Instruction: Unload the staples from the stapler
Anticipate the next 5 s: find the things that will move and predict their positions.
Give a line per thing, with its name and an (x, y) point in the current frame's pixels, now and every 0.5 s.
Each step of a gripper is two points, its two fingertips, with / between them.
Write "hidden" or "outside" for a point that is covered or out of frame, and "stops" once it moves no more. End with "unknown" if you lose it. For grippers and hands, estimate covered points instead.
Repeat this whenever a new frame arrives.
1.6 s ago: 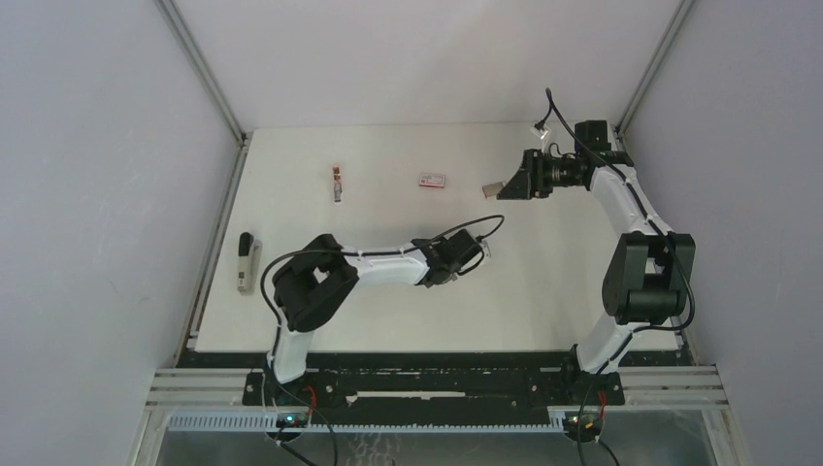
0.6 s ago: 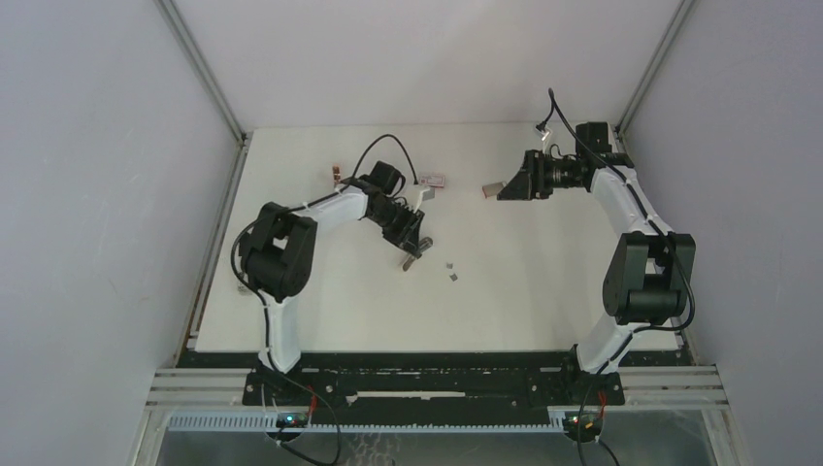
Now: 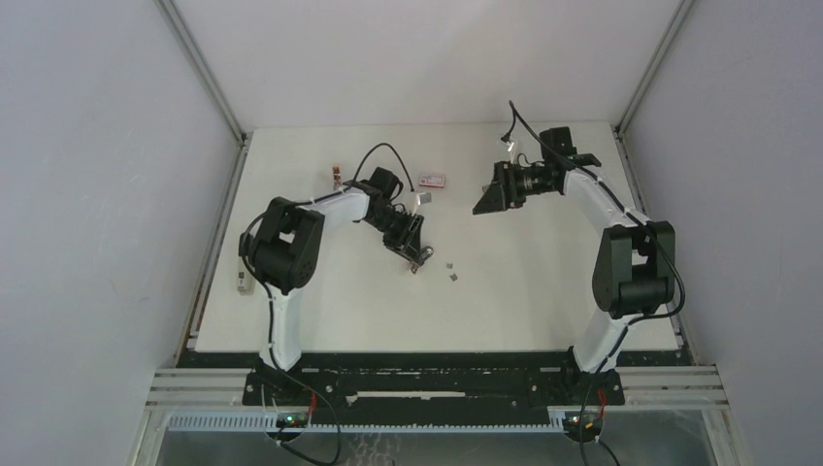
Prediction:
robot's left gripper: (415, 260)/(422, 262) (412, 256)/(422, 259) (395, 239)/(417, 249) (358, 200)/(382, 216) (306, 224)/(332, 238) (294, 234)/(321, 249) (293, 234)/(321, 249) (293, 233)/(320, 248) (292, 233)/(320, 248) (305, 228)/(332, 241) (379, 218)/(402, 233)
robot's right gripper: (474, 211)/(481, 209) (468, 216)/(475, 213) (462, 223)/(471, 217) (451, 245)/(460, 219) (437, 260)/(436, 226) (424, 271)/(420, 238) (416, 262)/(416, 228) (408, 259)/(410, 225) (405, 241)/(415, 209) (434, 212)/(455, 186) (482, 205)/(510, 185)

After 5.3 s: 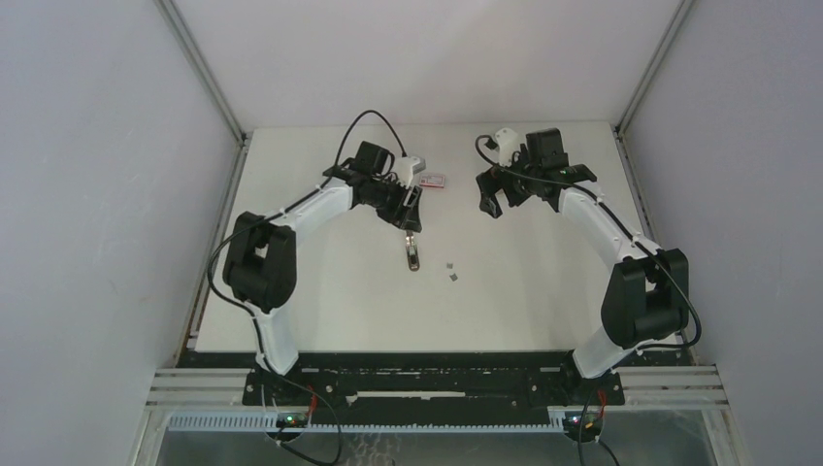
small grey-green stapler: (411, 250) (411, 250) (411, 251) (412, 251) (414, 252) (417, 254) (420, 255) (419, 253) (391, 234) (343, 206) (318, 187)
robot's left gripper: (408, 221)/(421, 229) (413, 224)/(423, 231) (394, 219)/(419, 232) (406, 248)/(430, 262) (411, 247)/(435, 261) (417, 251)/(437, 264) (419, 252)/(431, 260) (419, 251)/(427, 257) (396, 229)/(404, 233) (339, 207)/(347, 209) (306, 180)/(315, 181)

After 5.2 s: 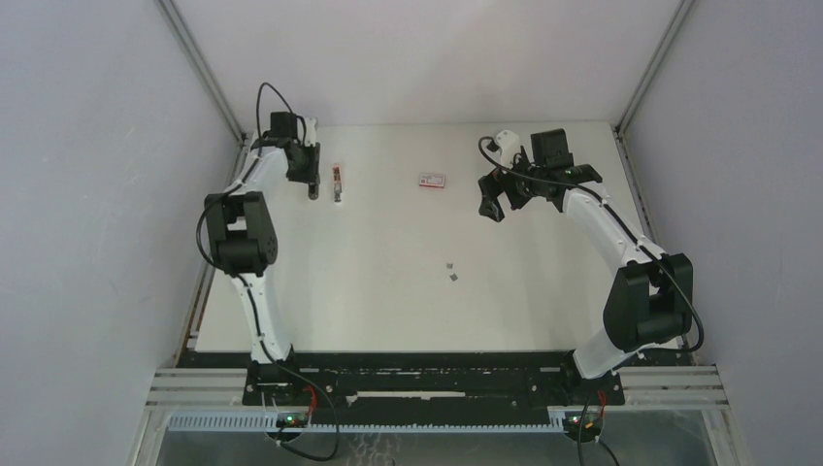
large beige and black stapler: hidden (246, 261) (246, 261) hidden (246, 261) (246, 261) (247, 262) (251, 262) (268, 259) (319, 252) (370, 250)
robot's left gripper: (310, 180)/(319, 181) (316, 187)/(325, 187) (315, 189)/(327, 189) (302, 182)/(329, 183) (266, 199)/(301, 200) (223, 245)/(259, 240) (235, 256)/(264, 251) (248, 250)/(257, 248) (262, 246)/(271, 245) (321, 234)/(328, 238) (374, 233)/(379, 240)
robot's right gripper: (481, 211)/(506, 190) (481, 211)/(506, 190) (481, 211)/(506, 190) (482, 211)/(506, 190) (478, 213)/(501, 192) (471, 219)/(492, 196) (470, 220)/(491, 196) (470, 220)/(491, 196) (468, 221)/(488, 197) (464, 227)/(481, 203) (456, 234)/(469, 211)

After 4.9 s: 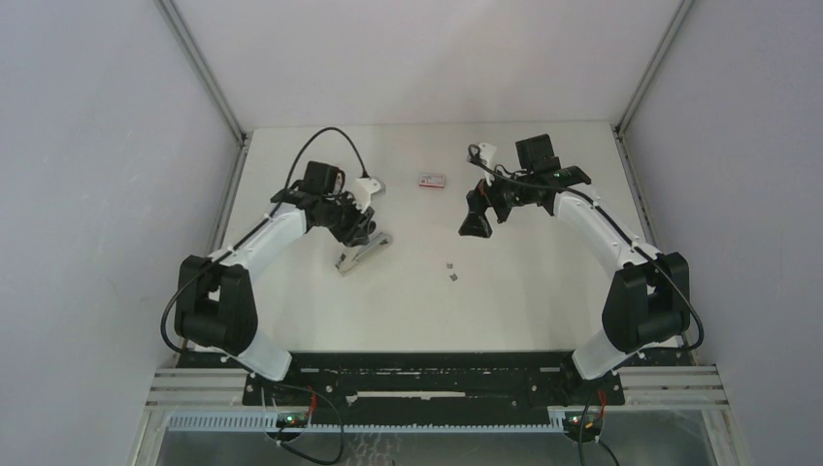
large beige and black stapler: (361, 250) (393, 250) (401, 244) (406, 240) (408, 243) (408, 244) stops
robot's left gripper: (362, 235)/(368, 241) (396, 238)/(400, 246) (406, 226)/(410, 236) (410, 228)/(414, 238) (412, 232)/(416, 243) stops
robot's right gripper: (459, 232)/(473, 208) (447, 242)/(457, 229) (432, 235)/(438, 238) (428, 234)/(433, 237) (430, 232)/(435, 235) (428, 233)/(434, 236) (430, 233)/(436, 236) (429, 234)/(435, 238) (425, 237)/(429, 241) stops

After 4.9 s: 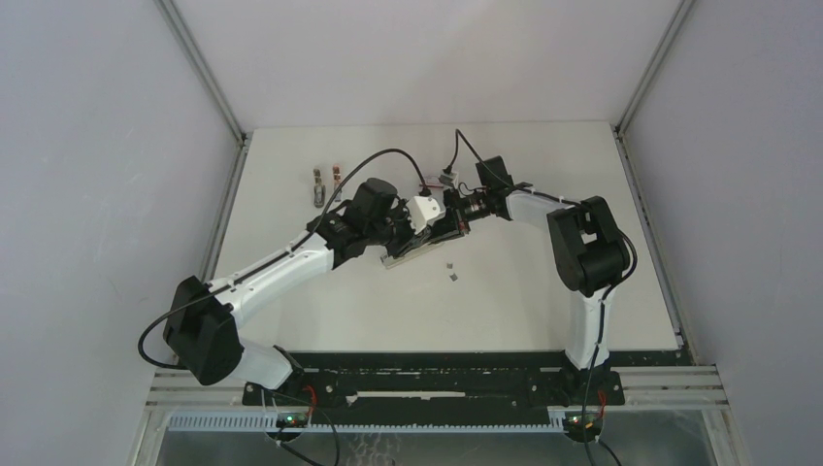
large beige and black stapler: (413, 247) (416, 241) (419, 235) (422, 230) stops
robot's left gripper: (417, 234)/(422, 243) (407, 228)/(412, 237) (376, 228)/(382, 236) (364, 233)/(369, 240) (359, 226)/(364, 232) (354, 217)/(371, 248) (377, 219)/(386, 248) (381, 232)/(384, 240) (384, 233)/(387, 242) (382, 228)/(386, 237) (377, 224)/(386, 241)
robot's right gripper: (424, 241)/(425, 242) (433, 234)/(434, 236) (452, 221)/(453, 222) (458, 219)/(458, 221) (462, 217)/(463, 218) (463, 216)/(463, 217) (463, 215)/(464, 217) (461, 217)/(463, 218) (464, 212)/(465, 213) stops

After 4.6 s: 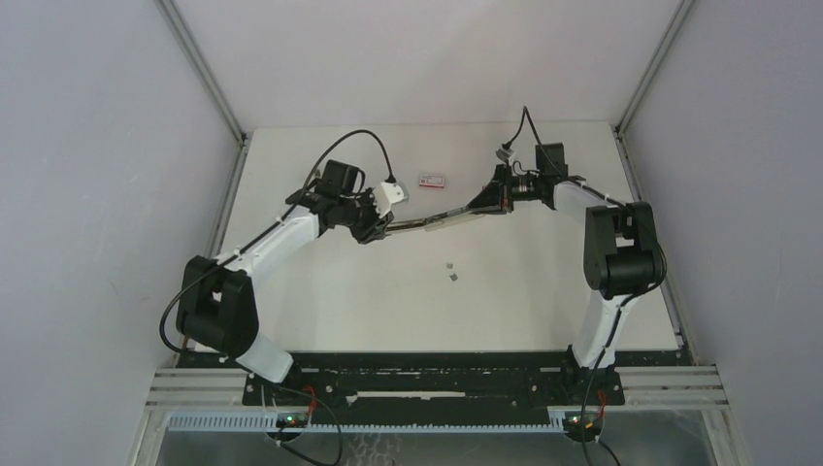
large beige and black stapler: (430, 223) (425, 228) (420, 233) (416, 237) (413, 240) (412, 243) (410, 245) (402, 247) (402, 246) (405, 247) (410, 256)
robot's left gripper: (380, 225)/(385, 236) (377, 222)/(388, 245) (400, 212)/(409, 236) (411, 231)/(414, 247) (419, 250)/(418, 260) (418, 253)/(418, 258) (416, 255)/(416, 259) (412, 255)/(414, 258) (407, 248)/(410, 252) (412, 252)/(416, 259) (414, 252)/(417, 260)
robot's right gripper: (466, 208)/(467, 209) (466, 206)/(467, 208) (459, 213)/(459, 214) (453, 217)/(453, 218) (451, 218)/(452, 219) (451, 220)/(451, 221) (454, 218)/(455, 220) (468, 206)/(476, 211) (472, 204)/(480, 209) (477, 201)/(485, 206) (495, 191)/(504, 198)

